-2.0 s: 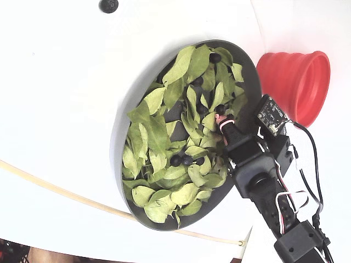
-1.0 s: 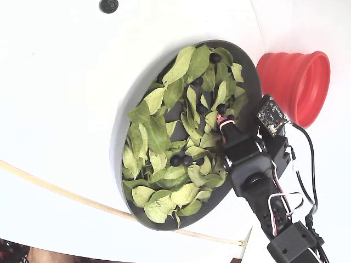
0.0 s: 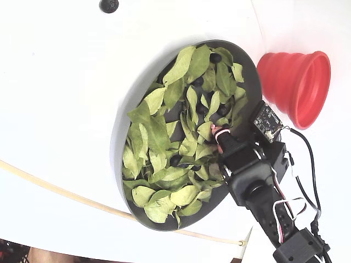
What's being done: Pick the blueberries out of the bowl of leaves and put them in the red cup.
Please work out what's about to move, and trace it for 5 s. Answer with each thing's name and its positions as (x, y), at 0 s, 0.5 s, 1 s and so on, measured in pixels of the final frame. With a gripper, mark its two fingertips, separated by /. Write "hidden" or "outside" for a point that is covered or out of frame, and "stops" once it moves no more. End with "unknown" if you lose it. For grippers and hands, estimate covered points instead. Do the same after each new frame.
dark blueberry: (213, 140) (230, 136) (241, 135) (257, 136) (276, 133) (295, 130) (315, 126) (318, 124) hidden hidden hidden
small green leaf: (223, 123) (230, 118) (232, 122) (247, 125) (266, 122) (284, 119) (303, 118) (308, 116) hidden hidden hidden
gripper: (220, 139)/(219, 138) (234, 134)/(234, 133) (248, 133)/(248, 131) (260, 134)/(260, 133) (261, 136)/(261, 135) (291, 130)/(290, 129) (326, 125)/(326, 124) (320, 124)/(319, 123) (320, 122)/(319, 114) (317, 127)/(316, 119) (309, 124)/(307, 115)

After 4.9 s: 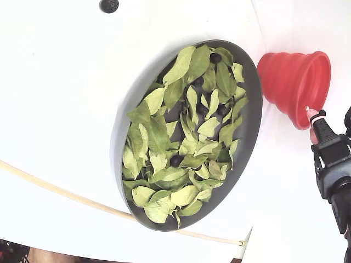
gripper: (312, 125)/(311, 117) (295, 124)/(293, 116) (274, 127)/(272, 119) (267, 126)/(265, 119) (249, 127)/(246, 119) (235, 125)/(232, 118) (233, 120)/(231, 113) (235, 115)/(233, 107) (227, 116)/(225, 109) (225, 116)/(223, 111) (223, 116)/(223, 114)

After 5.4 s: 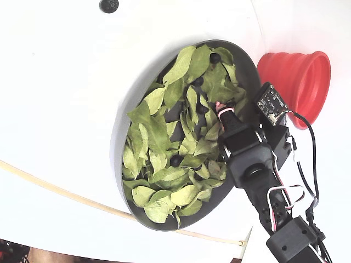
gripper: (225, 117)/(224, 114) (233, 117)/(232, 115) (247, 118)/(246, 116) (270, 120)/(269, 118) (277, 124)/(276, 122) (299, 122)/(299, 120) (328, 119)/(328, 117) (323, 114)/(323, 111) (327, 109)/(327, 107) (324, 109)/(323, 102) (308, 115)/(306, 108)

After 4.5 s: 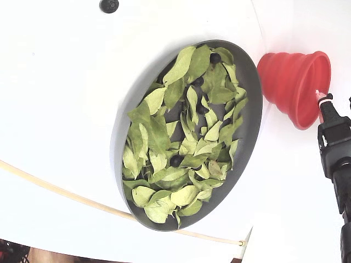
gripper: (324, 109)/(323, 102) (308, 115)/(306, 108) (314, 112)/(313, 106) (297, 111)/(296, 105) (290, 115)/(288, 109) (264, 123)/(262, 118) (258, 122)/(255, 116) (253, 121)/(250, 116) (227, 123)/(224, 118) (216, 125)/(212, 120) (216, 118)/(212, 112)

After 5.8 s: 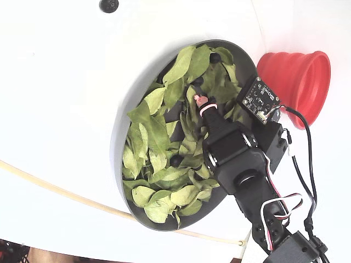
dark blueberry: (198, 82) (198, 81) (199, 81) (199, 80) (199, 77) (200, 75) stops
gripper: (213, 112)/(209, 106) (208, 110)/(205, 104) (209, 110)/(206, 103) (211, 104)/(208, 97) (220, 97)/(217, 90) (211, 101)/(207, 95) (212, 99)/(210, 95) (209, 101)/(208, 99) (213, 105)/(211, 103) (231, 110)/(230, 107) (240, 112)/(239, 109)

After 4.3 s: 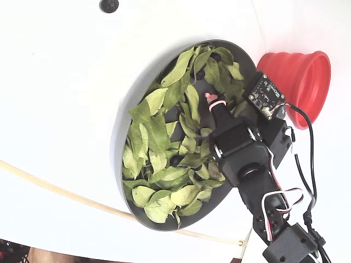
gripper: (221, 108)/(220, 106) (231, 112)/(229, 109) (249, 113)/(248, 111) (256, 120)/(255, 117) (276, 124)/(276, 121) (295, 123)/(294, 121) (318, 120)/(317, 118) (320, 119)/(320, 116) (317, 116)/(316, 114) (315, 114)/(314, 108) (308, 116)/(306, 109)

